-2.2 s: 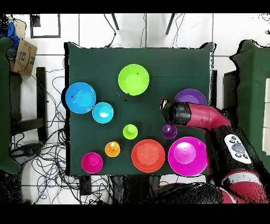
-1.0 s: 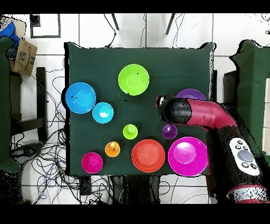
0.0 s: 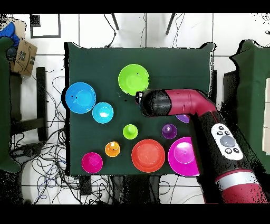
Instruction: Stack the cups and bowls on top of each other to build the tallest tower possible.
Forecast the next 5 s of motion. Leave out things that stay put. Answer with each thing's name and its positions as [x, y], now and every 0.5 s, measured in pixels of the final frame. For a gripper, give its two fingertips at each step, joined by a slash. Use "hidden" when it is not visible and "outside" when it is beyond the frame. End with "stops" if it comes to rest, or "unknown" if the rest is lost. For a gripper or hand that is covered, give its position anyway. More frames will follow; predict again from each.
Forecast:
gripper: [142, 95]/[151, 95] [134, 98]/[142, 97] [131, 99]/[139, 99] [137, 105]/[146, 104] [143, 108]/[151, 109] [142, 105]/[150, 106] [141, 101]/[149, 101] [141, 98]/[149, 98] [140, 96]/[148, 97] [141, 90]/[149, 90] [140, 88]/[149, 87]

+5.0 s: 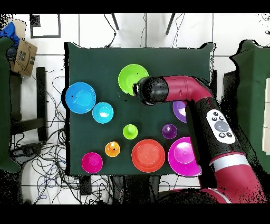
gripper: [140, 88]/[149, 87] [138, 93]/[146, 90] [131, 96]/[139, 93] [116, 94]/[124, 89] [108, 86]/[116, 82] [110, 80]/[118, 76] [113, 71]/[121, 67] [117, 65]/[126, 62] [120, 68]/[128, 64] [117, 69]/[126, 66] [119, 67]/[129, 67]

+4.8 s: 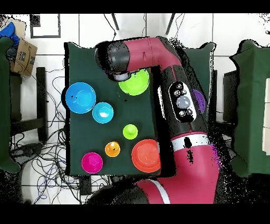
gripper: [117, 69]/[126, 67] [125, 66]/[135, 67] [136, 68]/[145, 70] [136, 71]/[145, 73] [132, 72]/[142, 73] [130, 74]/[139, 76] [127, 78]/[136, 79] [124, 78]/[133, 80] [117, 76]/[126, 78] [108, 74]/[116, 75] [101, 70]/[110, 71]

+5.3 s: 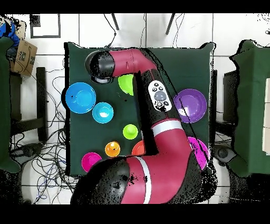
gripper: [99, 69]/[108, 70] [99, 70]/[108, 71] [101, 68]/[110, 68] [104, 64]/[113, 64] [106, 56]/[115, 56] [111, 53]/[120, 52] [121, 55]/[130, 54] [129, 58]/[137, 58] [131, 65]/[140, 64] [131, 67]/[140, 66] [133, 71]/[141, 69]

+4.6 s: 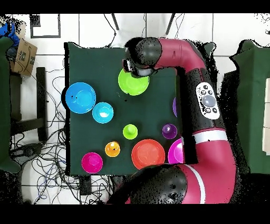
gripper: [131, 67]/[140, 66] [133, 71]/[141, 69] [137, 73]/[145, 71] [138, 74]/[146, 72] [138, 74]/[146, 72] [139, 74]/[147, 72] [140, 73]/[148, 71] [143, 71]/[152, 69] [151, 68]/[159, 66] [157, 71]/[166, 70] [159, 76]/[168, 74]

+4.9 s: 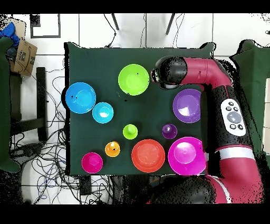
gripper: [159, 76]/[168, 74] [160, 80]/[169, 78] [160, 84]/[169, 82] [159, 84]/[167, 82] [153, 83]/[162, 81] [147, 88]/[156, 86] [146, 88]/[155, 86] [145, 88]/[153, 86] [141, 87]/[149, 86] [140, 87]/[148, 85] [140, 83]/[148, 81]

